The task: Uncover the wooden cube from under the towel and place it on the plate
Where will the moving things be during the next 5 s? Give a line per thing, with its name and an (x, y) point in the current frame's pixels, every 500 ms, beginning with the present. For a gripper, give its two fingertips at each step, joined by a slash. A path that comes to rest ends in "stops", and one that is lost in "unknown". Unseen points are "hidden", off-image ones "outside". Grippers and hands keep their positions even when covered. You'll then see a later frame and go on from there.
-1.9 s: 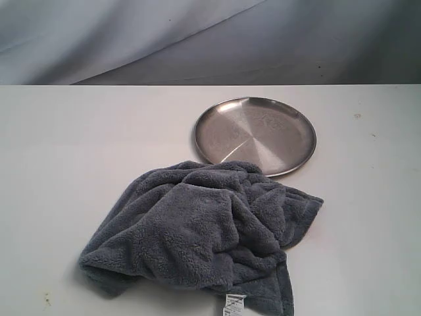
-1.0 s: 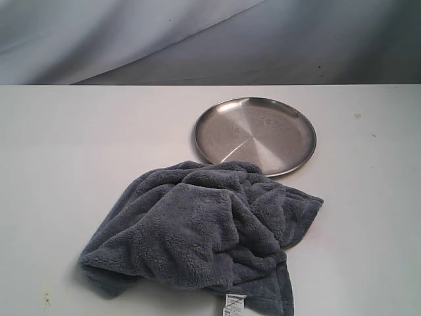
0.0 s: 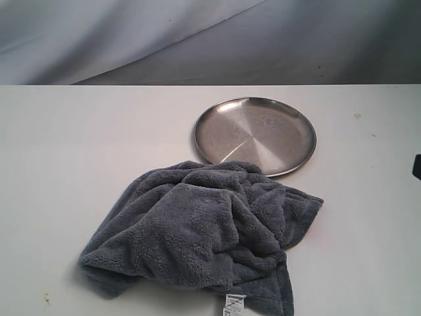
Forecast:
robot's right gripper: outside (364, 155)/(364, 155) (289, 174)/(289, 174) (275, 197)/(275, 197) (296, 154)/(296, 154) (261, 110)/(261, 110) (165, 149)/(165, 149) (161, 220)/(161, 220) (297, 247)/(297, 247) (330, 192)/(330, 192) (301, 156)/(301, 156)

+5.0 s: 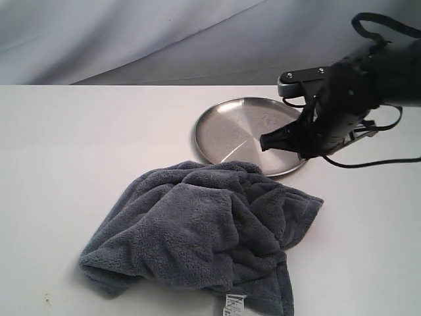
robot's right gripper: (301, 156)/(301, 156) (238, 128)/(238, 128) (166, 141)/(166, 141) (117, 196)/(117, 196) (139, 247)/(139, 247) (238, 267)/(238, 267) (299, 235)/(299, 235) (292, 218)/(292, 218) (258, 208)/(258, 208) (212, 194)/(212, 194) (199, 194)/(247, 185)

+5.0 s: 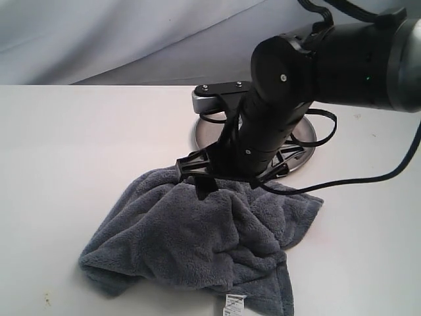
grey towel: (201, 232) (200, 232) (200, 232) (201, 231) (207, 214) (234, 187) (342, 168) (337, 227) (337, 236) stops
robot's right gripper: (199, 194)/(247, 185) (196, 211)/(241, 203) (212, 202)/(217, 201) (217, 189)/(219, 189) (224, 123)/(226, 123) (290, 83)/(292, 83) outside (356, 132)/(358, 132) (310, 193)/(311, 192) (306, 220)/(308, 220) (278, 248)/(336, 221)

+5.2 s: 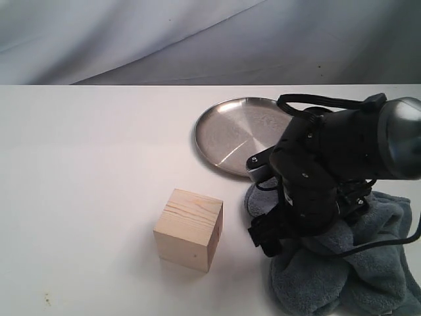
robot's right gripper: (278, 249)/(338, 221) (286, 232)/(350, 201) (257, 262)/(314, 217) (242, 250)/(296, 205) (198, 230)/(240, 180) (155, 259)/(179, 190) (161, 255)/(189, 191) (173, 252)/(201, 195) (173, 265)/(202, 210) (175, 257)/(200, 215) (174, 253)/(207, 215)

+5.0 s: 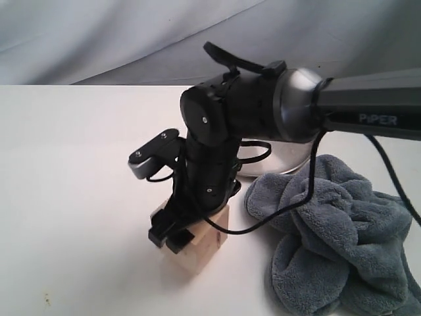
wooden cube: (191, 230) (214, 197) (254, 146) (266, 113) (257, 106) (259, 113) (261, 126) stops
robot's right gripper: (172, 249)/(208, 212) (189, 202)/(234, 182) (227, 145)/(271, 139) (247, 107)/(289, 107) (233, 104)/(271, 104) (238, 104)/(276, 104) (240, 121)/(282, 119) (243, 94)/(286, 93) (263, 109)/(264, 109) (310, 147)/(310, 147) (346, 174)/(346, 174)

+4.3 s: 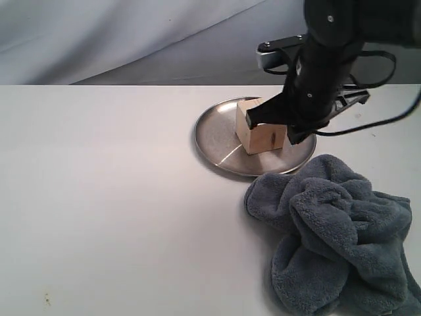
robot's right gripper: (292, 140)/(292, 140) (330, 162)/(330, 162) (364, 188)/(364, 188) (396, 207)/(396, 207) outside outside stops

